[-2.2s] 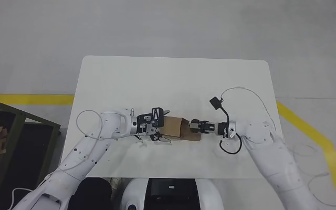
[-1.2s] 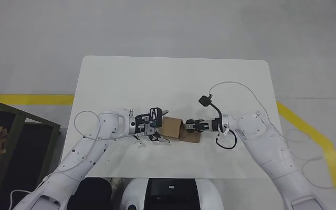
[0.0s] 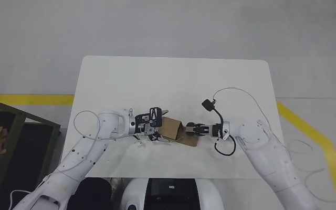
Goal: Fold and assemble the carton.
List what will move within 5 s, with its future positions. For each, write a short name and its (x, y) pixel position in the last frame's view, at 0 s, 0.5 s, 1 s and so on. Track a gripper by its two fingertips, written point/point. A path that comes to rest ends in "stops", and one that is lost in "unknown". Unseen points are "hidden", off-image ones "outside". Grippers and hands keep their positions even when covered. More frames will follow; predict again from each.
robot's right gripper: (185, 129)/(185, 129) (185, 132)/(185, 132) (183, 130)/(183, 130) (177, 132)/(178, 132) (172, 133)/(172, 133) (170, 133)/(170, 133) (170, 131)/(170, 131) (170, 131)/(170, 131) (183, 128)/(183, 128) (194, 135)/(198, 136) (193, 140)/(198, 142)

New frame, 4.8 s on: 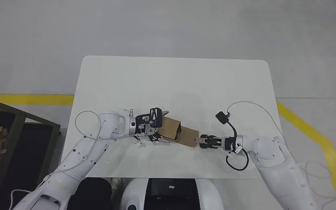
robot's right gripper: (195, 140)/(199, 141) (190, 140)/(195, 142) (185, 135)/(189, 138) (181, 131)/(185, 134) (178, 131)/(183, 133) (176, 127)/(182, 130) (181, 125)/(186, 130) (187, 127)/(191, 131) (189, 135)/(194, 139) (188, 129)/(191, 133) (182, 121)/(184, 124)

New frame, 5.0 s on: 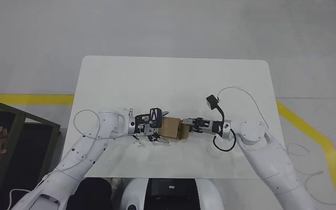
robot's right gripper: (182, 121)/(184, 124) (181, 119)/(183, 124) (178, 127)/(179, 132) (180, 133)/(181, 136) (178, 134)/(179, 136) (179, 134)/(181, 136) (181, 133)/(182, 135) (178, 134)/(180, 136) (177, 133)/(179, 135) (175, 132)/(177, 133) (175, 131)/(177, 132)

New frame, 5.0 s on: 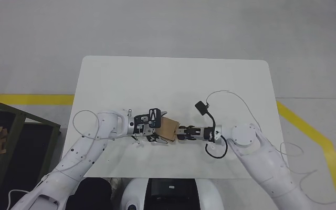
brown cardboard carton: (167, 129) (167, 129) (167, 129) (166, 129) (166, 129) (166, 129) (166, 129) (166, 129) (167, 128) (170, 122) (172, 116)
robot's left gripper: (166, 112)/(167, 144) (166, 112)/(167, 144) (166, 112)/(167, 144) (166, 112)/(167, 144) (164, 110)/(166, 142) (131, 86)/(142, 116) (98, 57)/(122, 80) (72, 41)/(104, 60) stops
robot's right gripper: (175, 131)/(177, 132) (180, 131)/(180, 132) (177, 135)/(177, 135) (174, 133)/(174, 133) (179, 126)/(181, 129) (186, 127)/(192, 126) (178, 145)/(181, 136) (160, 173)/(163, 158) (153, 161)/(162, 153) (162, 138)/(175, 133) (173, 137)/(186, 117)

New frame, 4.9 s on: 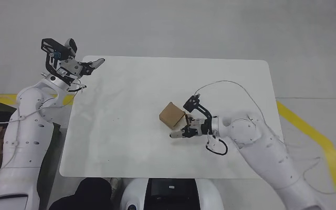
brown cardboard carton: (172, 116) (172, 116) (172, 116) (172, 115) (171, 113) (169, 110) (170, 101) (182, 82) (209, 61) (219, 53) (192, 84)
robot's right gripper: (171, 137)/(184, 120) (174, 137)/(188, 111) (169, 135)/(184, 110) (167, 132)/(182, 108) (168, 126)/(180, 109) (168, 122)/(180, 105) (173, 112)/(180, 98) (194, 91)/(187, 83) (245, 62)/(206, 64) (250, 58)/(208, 59) (210, 90)/(196, 83)

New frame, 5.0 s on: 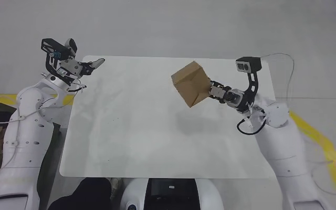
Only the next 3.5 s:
brown cardboard carton: (192, 84) (198, 101) (198, 105) (197, 109) (196, 112) stops
robot's right gripper: (210, 90)/(196, 83) (203, 108)/(207, 98) (202, 118)/(214, 108) (197, 117)/(211, 108) (190, 123)/(208, 107) (214, 99)/(230, 85) (229, 82)/(248, 70) (229, 82)/(248, 70)

